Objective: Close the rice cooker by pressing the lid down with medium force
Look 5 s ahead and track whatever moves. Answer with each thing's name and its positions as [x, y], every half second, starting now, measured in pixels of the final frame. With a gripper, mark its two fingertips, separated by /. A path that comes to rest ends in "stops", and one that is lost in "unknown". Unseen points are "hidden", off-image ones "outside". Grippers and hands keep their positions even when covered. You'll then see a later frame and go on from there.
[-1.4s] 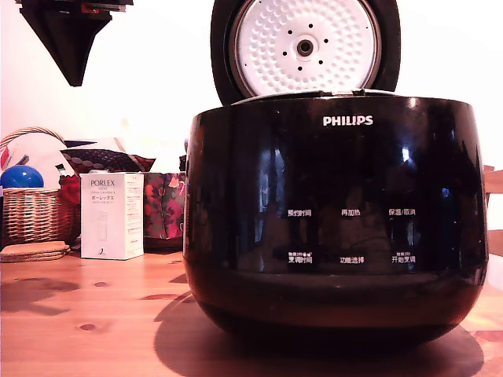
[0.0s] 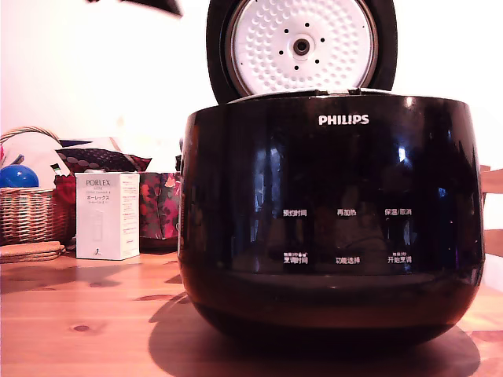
black rice cooker lid: [303, 42] [303, 42] [303, 42] [307, 38] [314, 40] [320, 45] [321, 46] [325, 51] [328, 59] [331, 66] [332, 70]
black robot gripper: [182, 16]/[179, 13] [233, 8]/[230, 4] [271, 16]/[269, 11] [284, 24]/[282, 19] [290, 24]/[288, 20] [285, 9]/[283, 5] outside [256, 20]/[255, 15] [266, 28]/[263, 26] [277, 40]/[273, 39] [290, 46]/[285, 46]

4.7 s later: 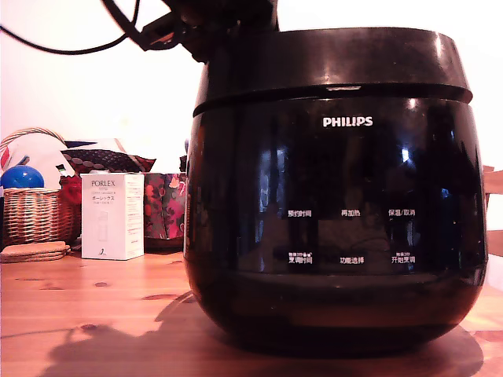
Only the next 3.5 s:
black robot gripper: [282, 44]/[277, 44] [291, 48]/[286, 48] [284, 54]/[280, 54] [286, 57]/[281, 57] [294, 52]/[289, 52] [231, 27]/[232, 24] [130, 14]/[134, 8] [54, 15]/[58, 10]

